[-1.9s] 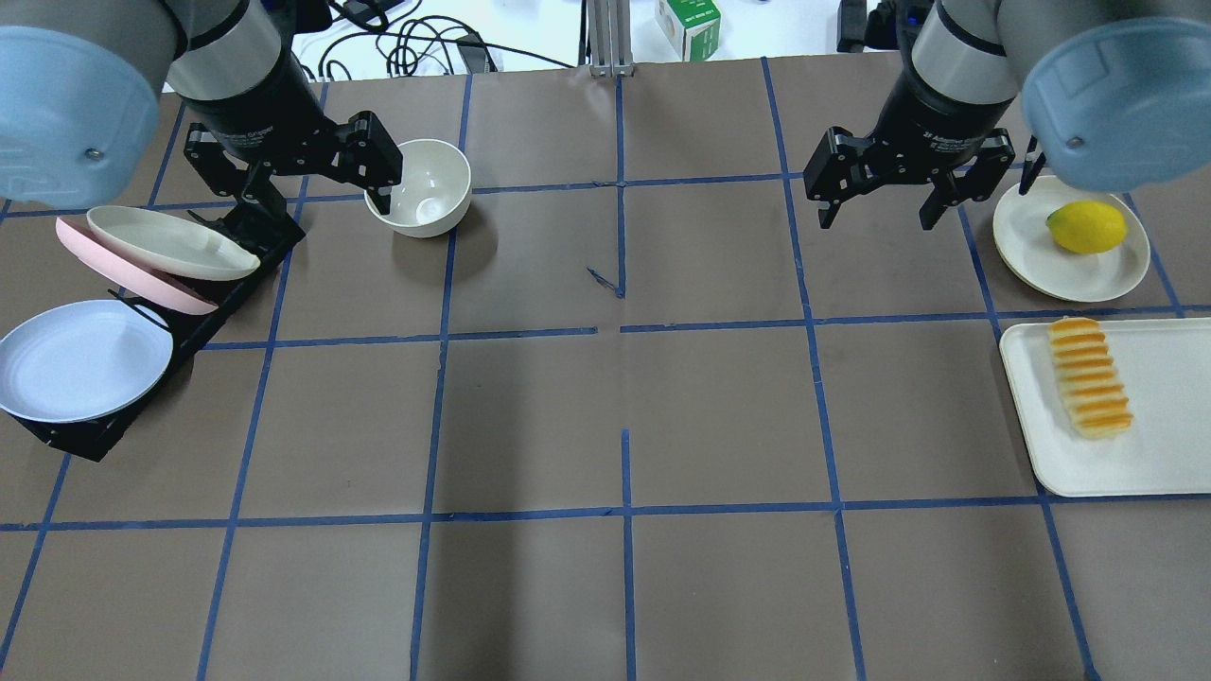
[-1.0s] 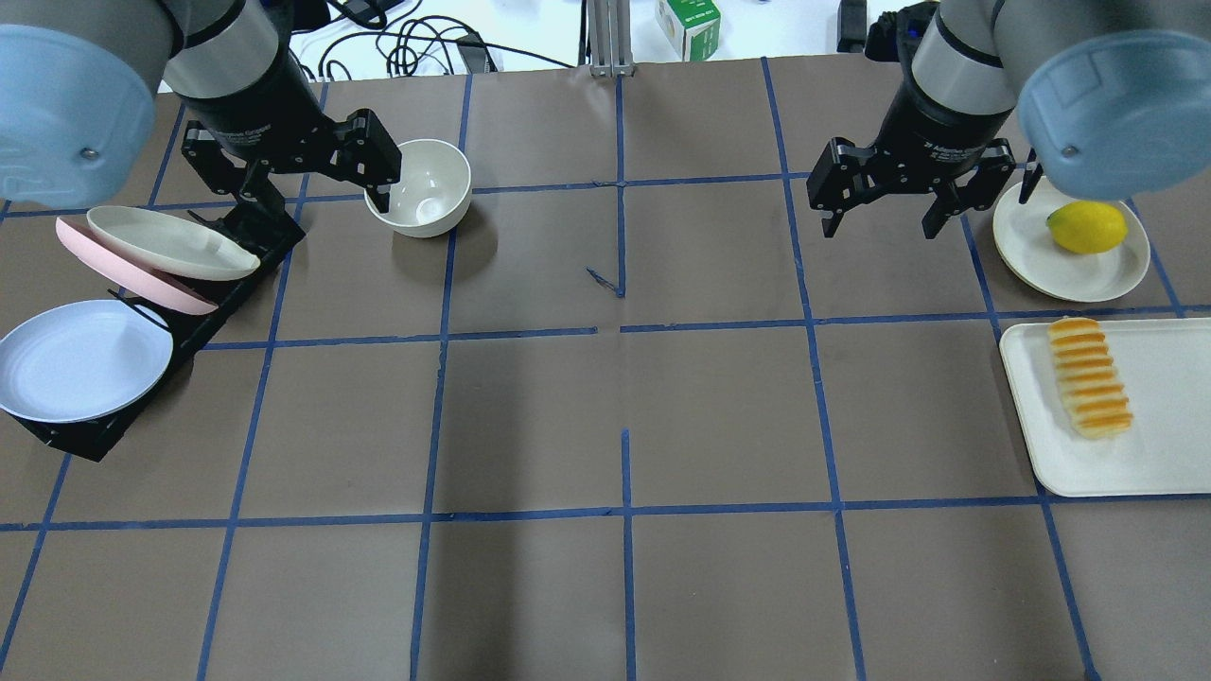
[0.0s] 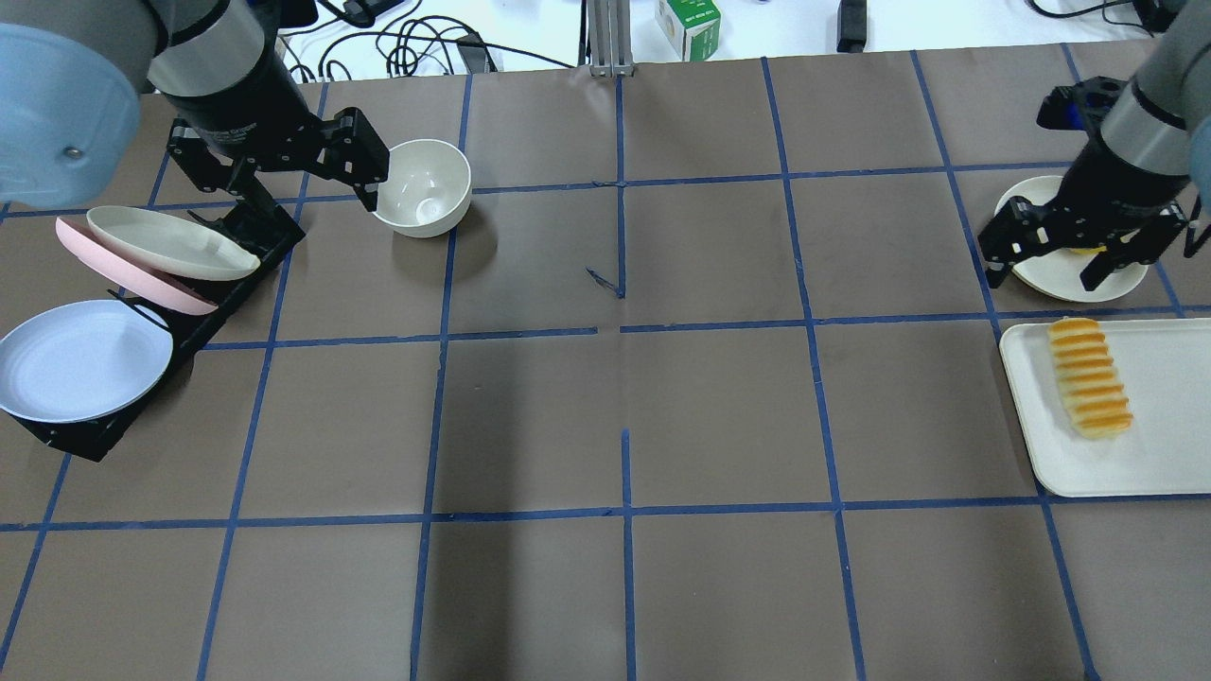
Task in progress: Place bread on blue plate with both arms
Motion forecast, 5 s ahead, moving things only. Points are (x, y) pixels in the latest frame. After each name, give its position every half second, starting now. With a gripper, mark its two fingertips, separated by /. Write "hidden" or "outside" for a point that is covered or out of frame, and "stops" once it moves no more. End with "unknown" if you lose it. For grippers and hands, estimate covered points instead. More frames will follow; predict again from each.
blue plate: (83, 359) (83, 359) (83, 359) (83, 359) (83, 359) (83, 359) (79, 361) (74, 362) (61, 360) (20, 343) (52, 297)
striped bread loaf: (1090, 376) (1090, 376) (1090, 376) (1090, 376) (1090, 376) (1107, 356) (1115, 330) (1119, 302) (1118, 291) stops
robot's left gripper: (272, 208)/(369, 202) (150, 190)/(251, 173) outside/(80, 194) outside outside/(13, 320) outside/(9, 371) outside/(9, 388) outside outside outside outside
robot's right gripper: (989, 281)/(1077, 283) (1055, 330)/(1134, 321) (1069, 366)/(1139, 355) (1051, 384)/(1116, 374) (1058, 381)/(1107, 373) (1091, 359)/(1107, 356) (1113, 328)/(1123, 326) (1115, 297)/(1124, 295) (1105, 294)/(1115, 292) stops

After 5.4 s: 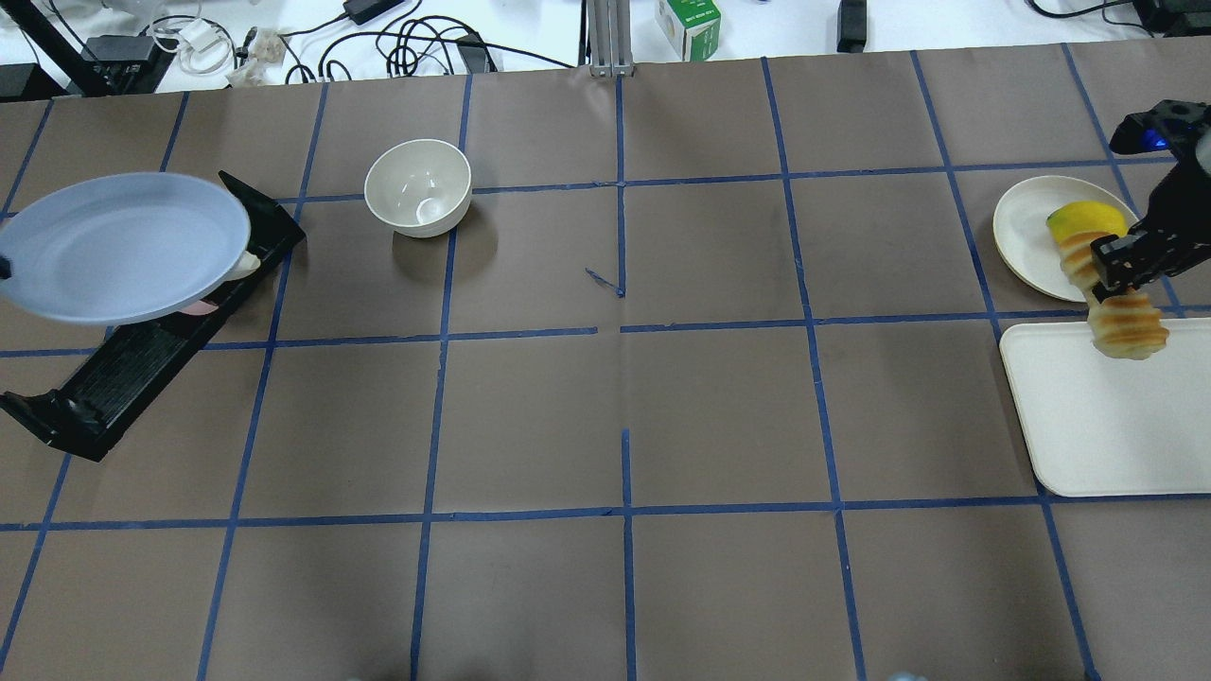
blue plate: (121, 248) (372, 221) (523, 275) (612, 311) (625, 322) stops
striped bread loaf: (1113, 295) (1108, 295) (1081, 292) (1018, 290) (918, 296) (821, 310) (729, 325) (645, 339) stops
robot's left gripper: outside (285, 220)/(285, 220) (474, 272)/(474, 272) (543, 314)/(543, 314) (550, 311)/(559, 310) (511, 278)/(561, 274) (426, 260)/(503, 251) (354, 224)/(443, 217) (343, 221)/(436, 211) (339, 213)/(431, 202) (339, 209)/(432, 197)
robot's right gripper: (1100, 298)/(1110, 297) (1099, 298)/(1109, 297) (1087, 300)/(1097, 299) (1010, 291)/(1020, 291) (908, 298)/(918, 297) (786, 309)/(796, 309) (682, 319)/(691, 320) (638, 337)/(647, 338) (610, 305)/(670, 317) (657, 197)/(734, 206) (740, 133)/(827, 139)

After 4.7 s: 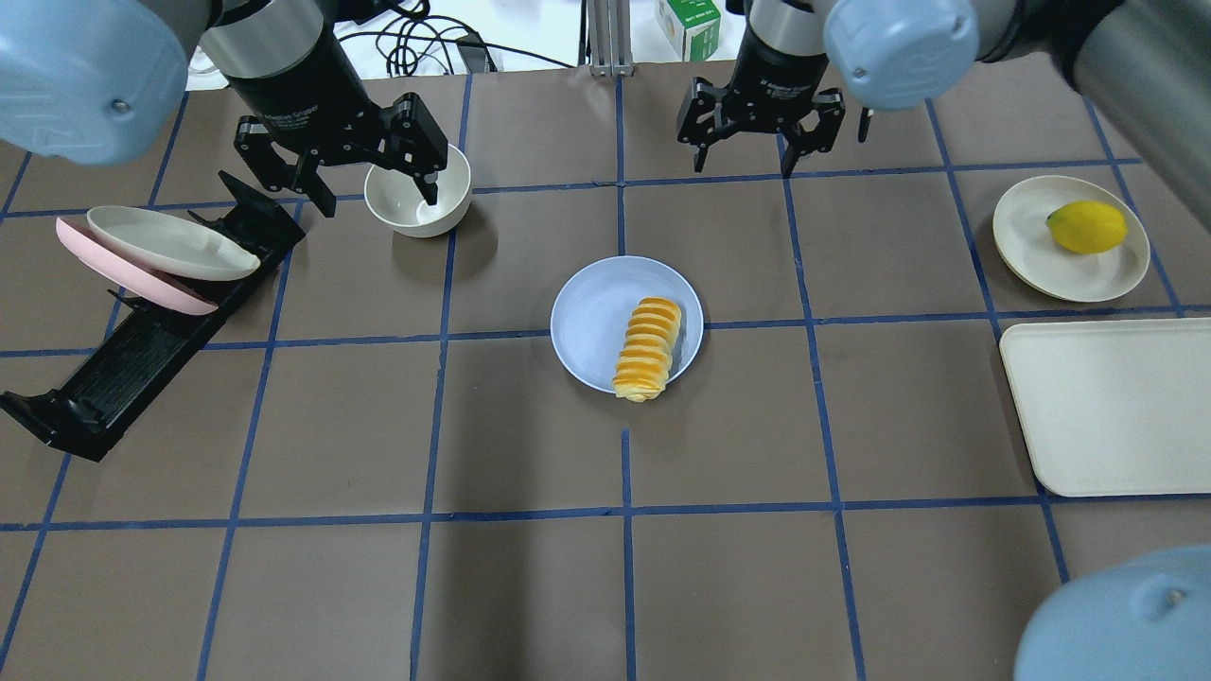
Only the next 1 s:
robot's right gripper: (699, 166)/(779, 173) (763, 133)/(856, 136) (823, 207)/(920, 196)

